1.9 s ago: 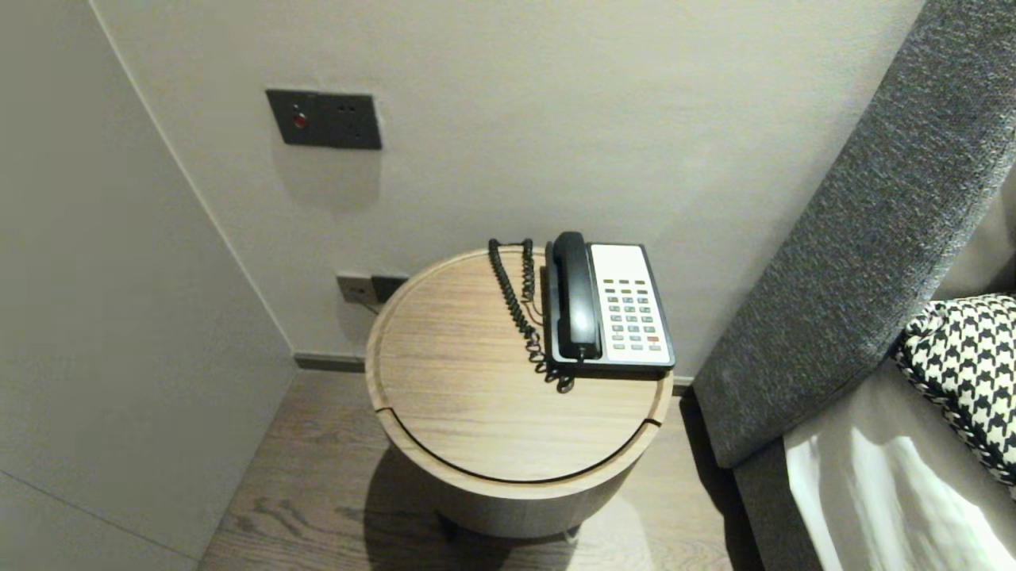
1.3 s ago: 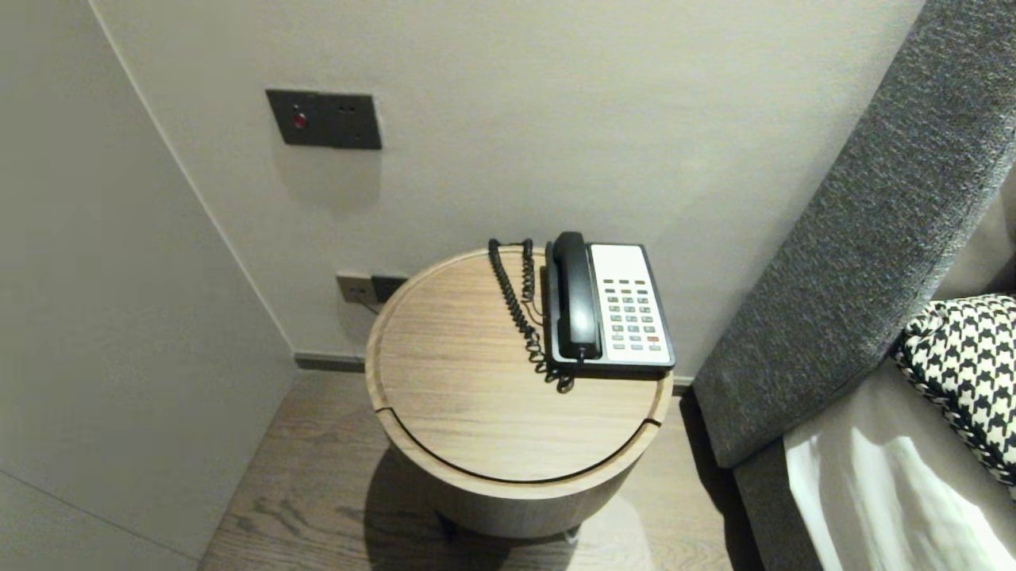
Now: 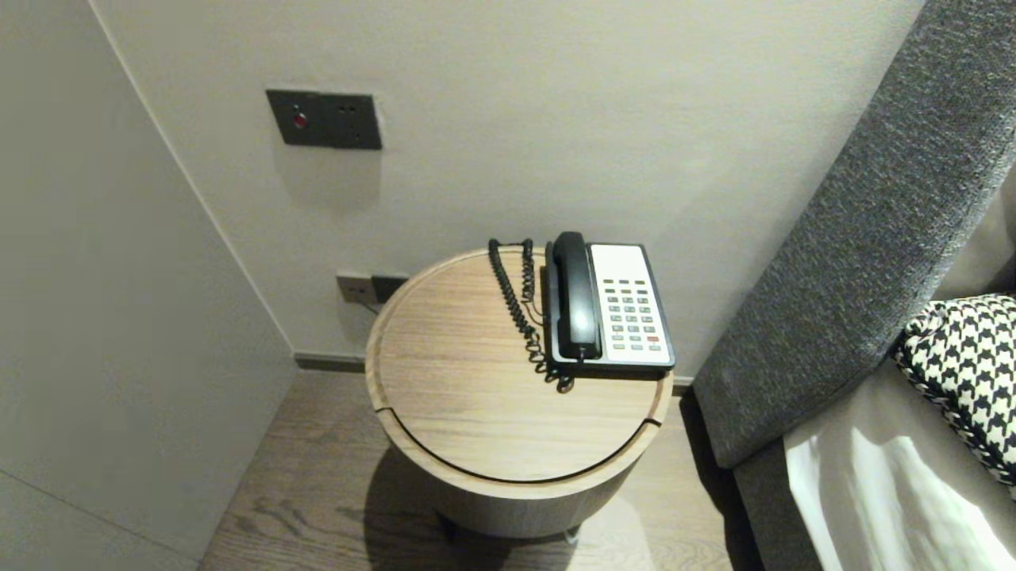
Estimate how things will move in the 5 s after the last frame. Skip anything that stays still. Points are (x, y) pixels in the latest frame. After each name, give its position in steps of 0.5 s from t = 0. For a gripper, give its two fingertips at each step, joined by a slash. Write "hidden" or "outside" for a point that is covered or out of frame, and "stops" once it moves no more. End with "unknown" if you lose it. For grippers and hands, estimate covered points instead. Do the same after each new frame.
robot's left gripper: outside outside outside outside outside (61, 418)/(63, 418) (145, 460)/(147, 460) (223, 467)/(225, 468) (265, 472)/(267, 472) (268, 488)/(269, 488) (282, 504)/(283, 504)

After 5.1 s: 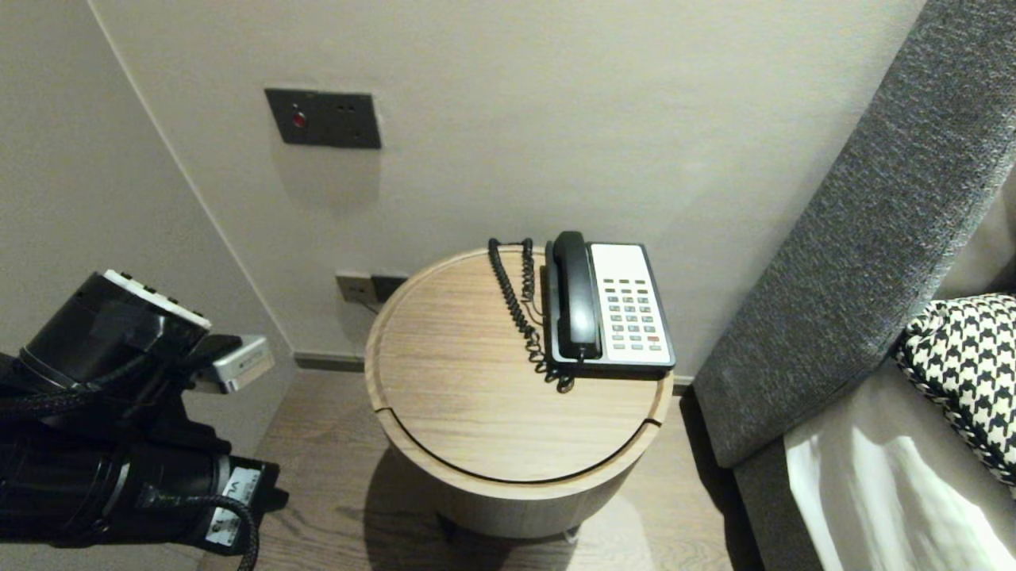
wooden drawer with curved front: (516, 431) (516, 431) (516, 431) (516, 431) (516, 444) (516, 463) (516, 477) (516, 481) (516, 481) (516, 497) (516, 527)
gold tissue pack: hidden hidden hidden hidden (518, 455) (518, 466) (518, 480) (518, 484) (518, 484) (516, 497) (512, 526)
robot's left gripper: (286, 496)/(288, 497) (344, 458)/(346, 458) (391, 440)/(393, 440) (413, 439)/(415, 440) (420, 453)/(422, 453) (429, 479)/(431, 479) (427, 493)/(429, 494) (439, 477)/(440, 478) (435, 491)/(437, 491) (426, 515)/(427, 516) outside

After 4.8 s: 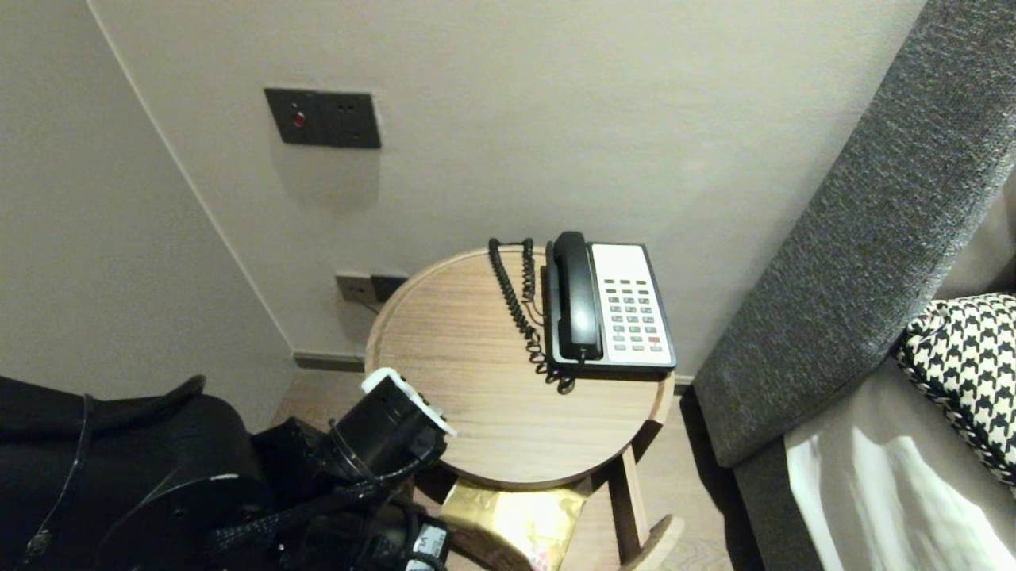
wooden drawer with curved front: (516, 517) (516, 541) (516, 557) stops
gold tissue pack: (514, 514) (509, 545) (505, 565) stops
robot's left gripper: (427, 547)/(429, 548) outside outside outside (406, 514)/(408, 515) (367, 462)/(369, 462) (348, 463)/(350, 464) (362, 522)/(364, 524) outside (440, 567)/outside (424, 529)/outside

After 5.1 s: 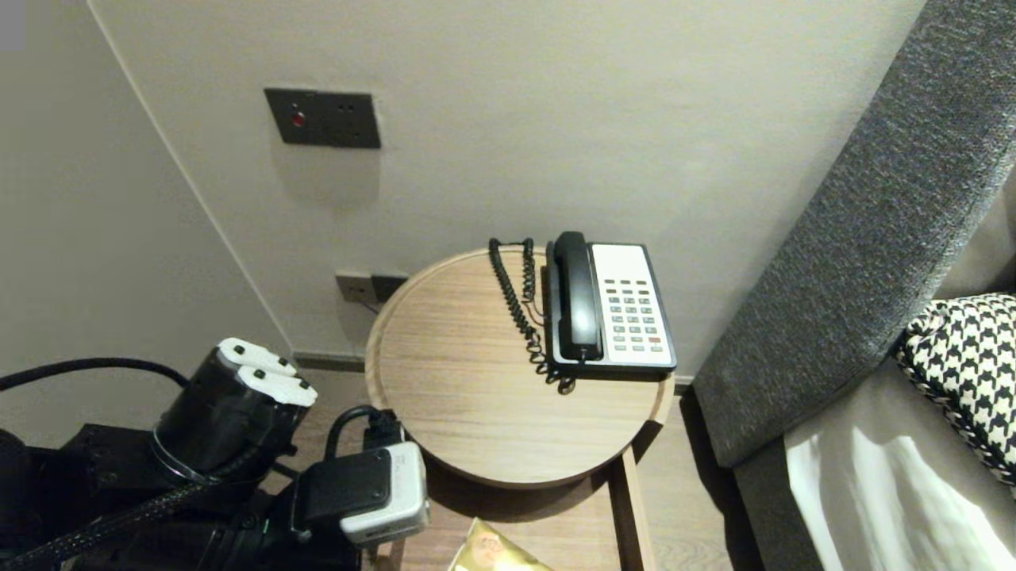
gold tissue pack: (503, 568) (503, 568) (503, 568) (503, 568) hidden hidden hidden hidden hidden (527, 566) (533, 558)
robot's left gripper: (428, 527)/outside (469, 507)/outside (486, 513)/outside (506, 511)/outside (507, 530)/outside (502, 545)/outside (502, 550)/outside (505, 569)/outside outside (526, 549)/outside (529, 538)/(535, 569)

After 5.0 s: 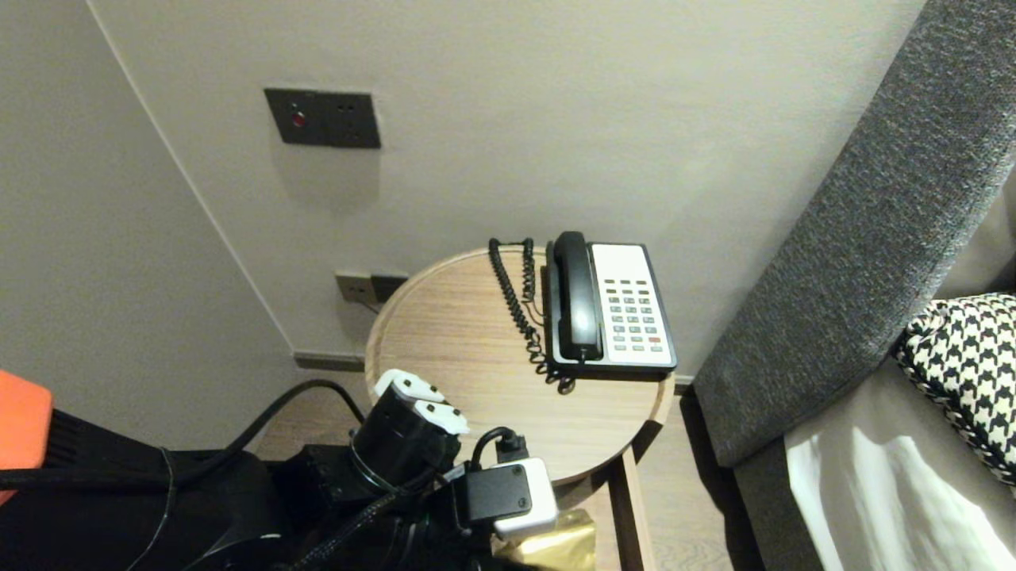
gold tissue pack: (533, 558) (540, 549) (544, 502) (524, 434) (475, 390) (447, 363) (458, 371) (469, 379) stops
robot's left gripper: (529, 538)/(535, 569) (536, 527)/(543, 560) (546, 484)/(558, 514) (519, 367)/(535, 383) (449, 313)/(468, 316) (436, 332)/(454, 333) (447, 341)/(466, 340) (449, 338)/(480, 337) (436, 314)/(496, 310) (396, 273)/(446, 270) (325, 470)/(327, 471)

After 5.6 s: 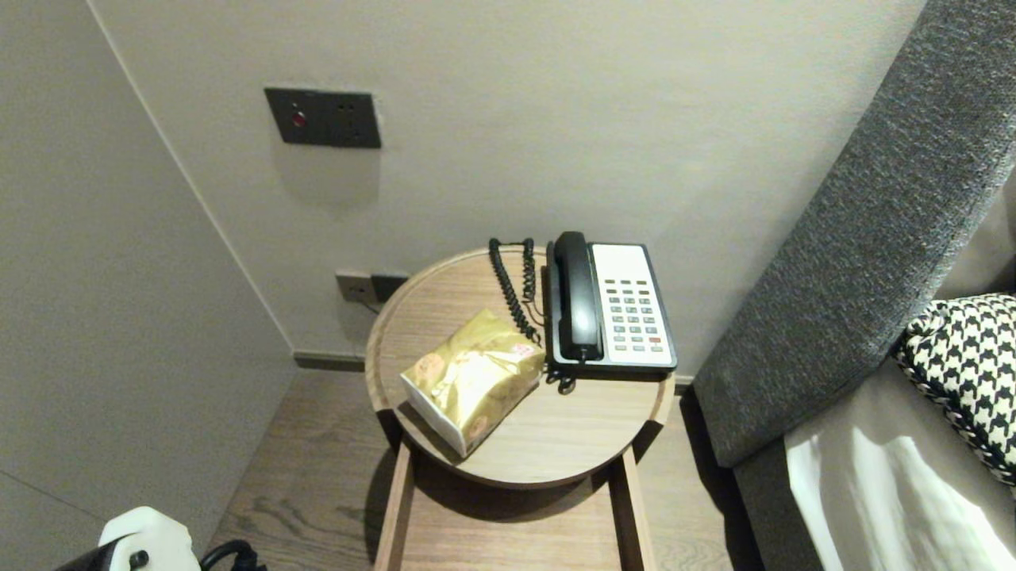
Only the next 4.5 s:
wooden drawer with curved front: (516, 561) (516, 561) (516, 561) (516, 557) (516, 542) (516, 519) stops
robot's left gripper: outside outside outside outside outside outside (451, 545)/(452, 546) (453, 526)/(454, 527) outside outside

